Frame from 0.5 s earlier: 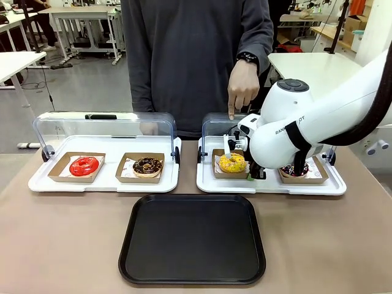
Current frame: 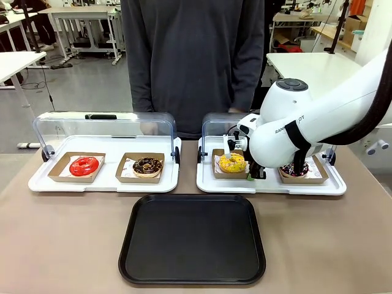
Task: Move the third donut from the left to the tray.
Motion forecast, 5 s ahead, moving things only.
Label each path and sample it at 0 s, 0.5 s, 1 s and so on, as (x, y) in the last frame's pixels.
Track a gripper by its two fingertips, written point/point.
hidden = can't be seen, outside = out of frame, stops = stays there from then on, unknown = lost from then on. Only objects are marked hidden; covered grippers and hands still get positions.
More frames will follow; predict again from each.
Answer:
yellow donut in cardboard box: (231, 164) (229, 163) (227, 163) (215, 176) (195, 198) (188, 217) (188, 220) stops
robot's right gripper: (250, 178)/(250, 179) (253, 169)/(253, 170) (253, 170)/(253, 171) (238, 197)/(238, 197) (219, 220)/(219, 221) (210, 239)/(210, 240) (209, 246)/(209, 247) (209, 234)/(209, 257) (211, 216)/(210, 247) (216, 202)/(215, 237) (216, 204)/(215, 239)

